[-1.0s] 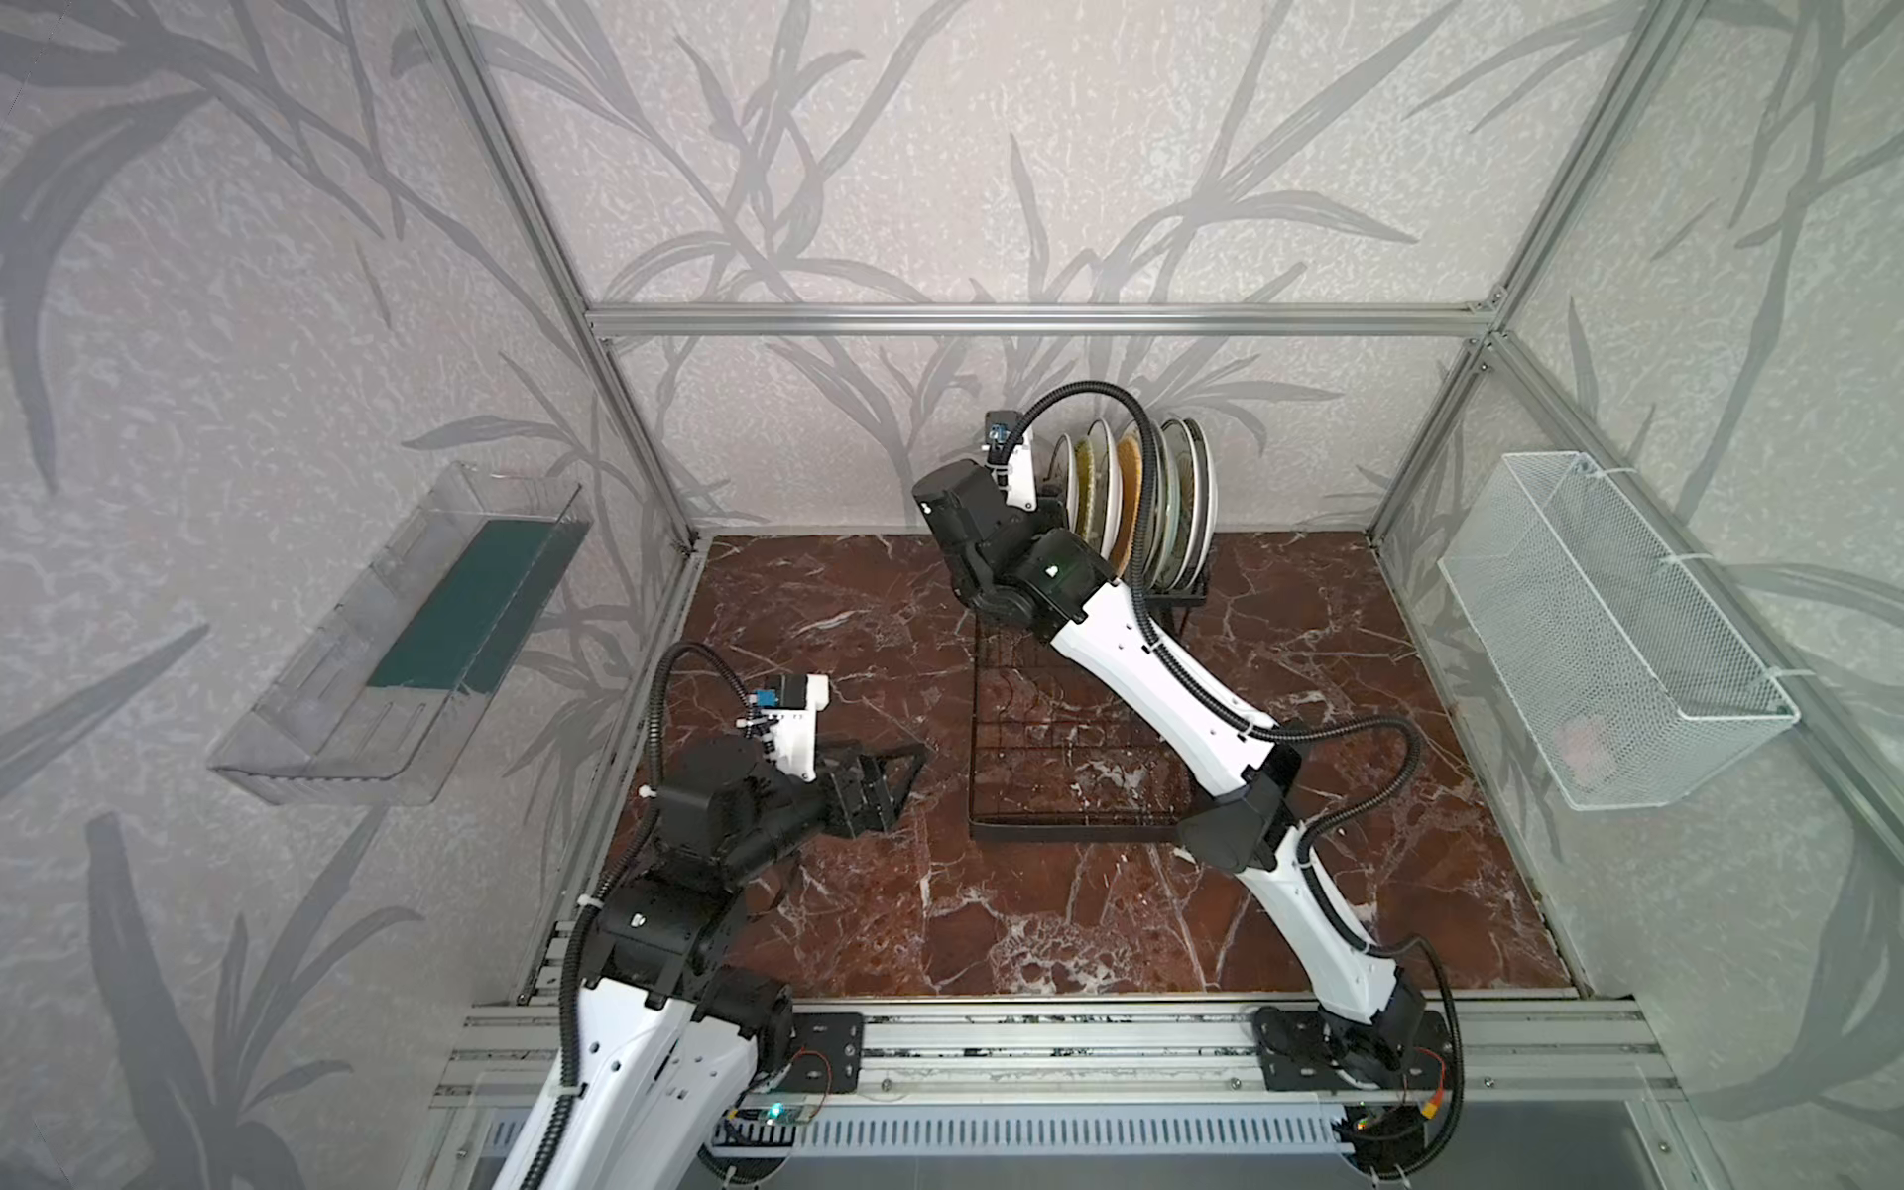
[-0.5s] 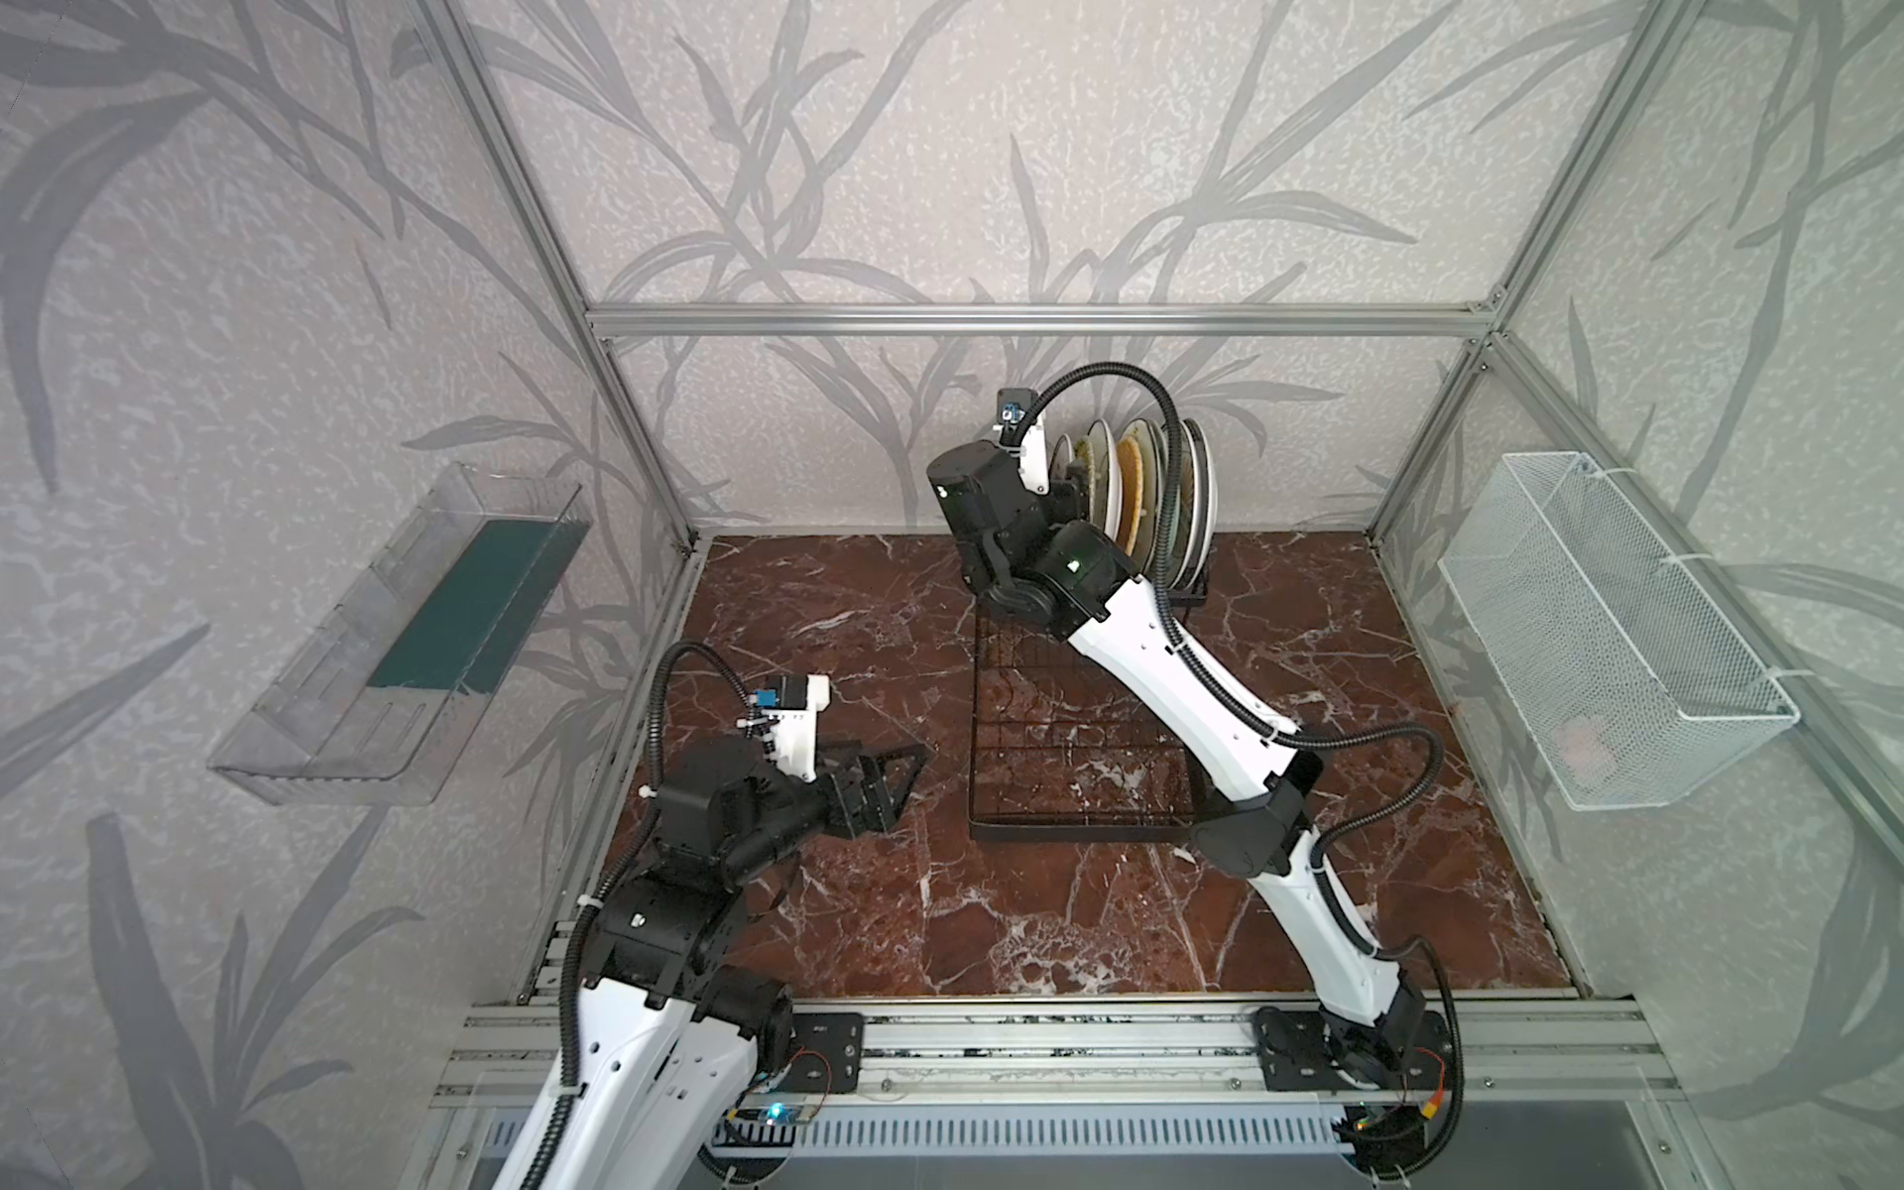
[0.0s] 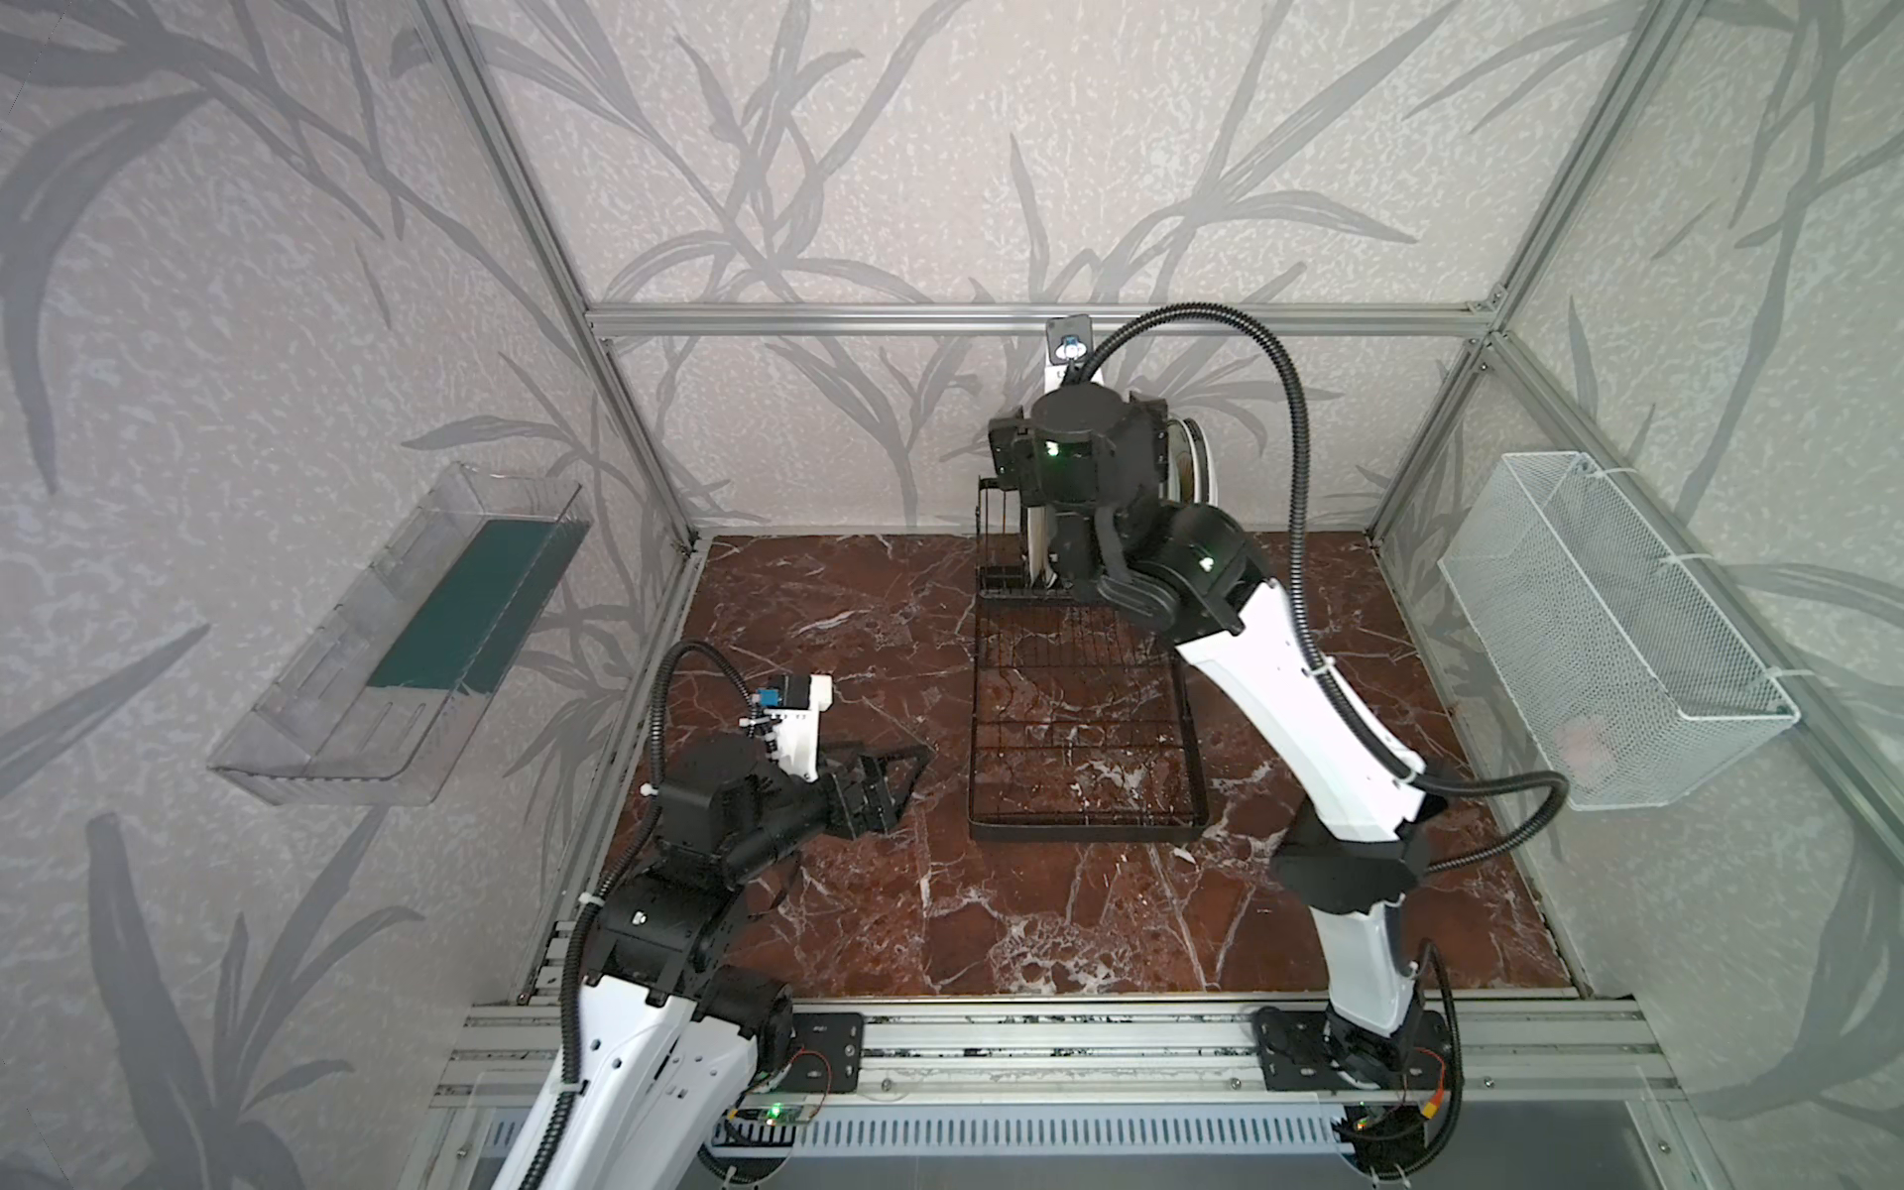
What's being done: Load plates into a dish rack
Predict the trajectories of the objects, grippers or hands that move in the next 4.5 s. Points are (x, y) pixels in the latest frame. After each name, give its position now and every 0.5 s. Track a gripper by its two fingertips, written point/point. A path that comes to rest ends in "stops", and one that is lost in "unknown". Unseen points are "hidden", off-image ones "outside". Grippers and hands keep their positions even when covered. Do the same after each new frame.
robot's left gripper: (867, 746)/(927, 753) (871, 740)/(929, 744) (805, 701)/(872, 671) (686, 713)/(762, 672) (702, 715)/(777, 687) (719, 710)/(793, 688) stops
robot's right gripper: (1024, 409)/(1129, 398) (1219, 492)/(1329, 480) (1300, 640)/(1388, 662) (1290, 687)/(1369, 707) (1281, 697)/(1358, 714) (1247, 707)/(1320, 710) (1220, 692)/(1288, 683) stops

